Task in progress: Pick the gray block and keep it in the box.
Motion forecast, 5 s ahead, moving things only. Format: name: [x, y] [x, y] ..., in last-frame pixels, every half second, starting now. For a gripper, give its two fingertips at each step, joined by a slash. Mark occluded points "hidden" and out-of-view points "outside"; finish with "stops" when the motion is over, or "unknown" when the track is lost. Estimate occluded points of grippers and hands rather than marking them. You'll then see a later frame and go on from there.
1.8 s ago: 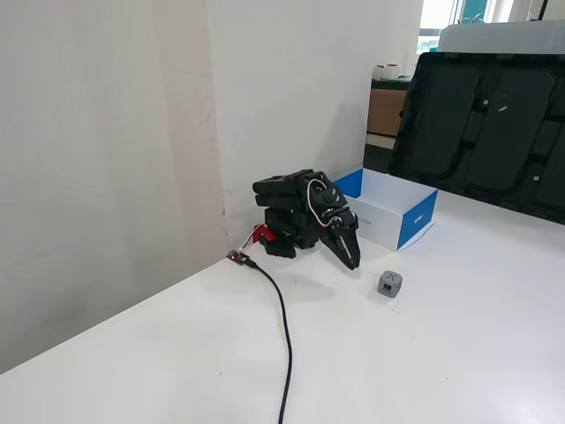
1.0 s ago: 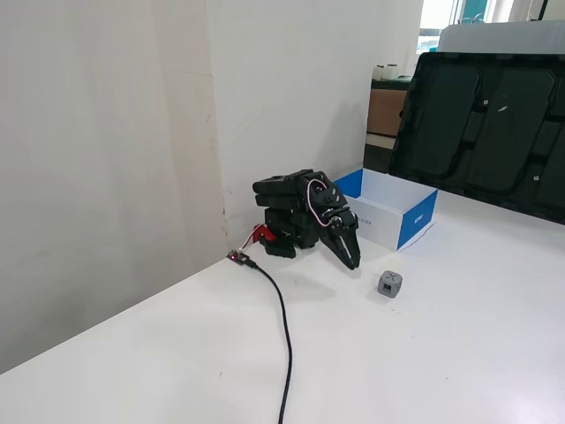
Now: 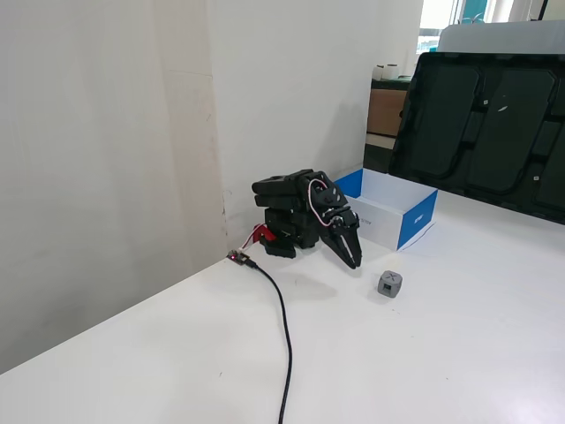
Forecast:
gray block: [389, 284] [389, 284] [389, 284] [389, 284] [389, 284] [389, 284] [389, 284] [389, 284] [391, 284] [395, 284] [419, 227]
gripper: [357, 269]/[357, 269] [357, 268]/[357, 268] [363, 261]/[363, 261] [368, 254]/[368, 254] [371, 256]/[379, 256] [376, 265]/[392, 268] [377, 274]/[400, 281] [381, 282]/[405, 290] [388, 285]/[403, 289] [389, 283]/[404, 286] [419, 236]/[435, 234]

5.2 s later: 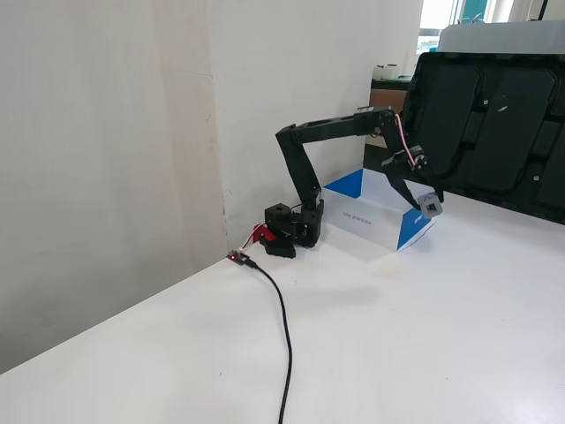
gray block: [429, 205] [397, 173] [392, 173] [387, 203] [385, 216] stops
gripper: [421, 211]/[436, 206] [390, 180]/[400, 172] [386, 181]/[395, 173] [381, 182]/[394, 169] [383, 192]/[383, 192] [387, 213]/[387, 213] [364, 246]/[364, 246] [363, 262]/[364, 262] [362, 265]/[362, 265] [359, 267]/[359, 267] [356, 268]/[356, 268]

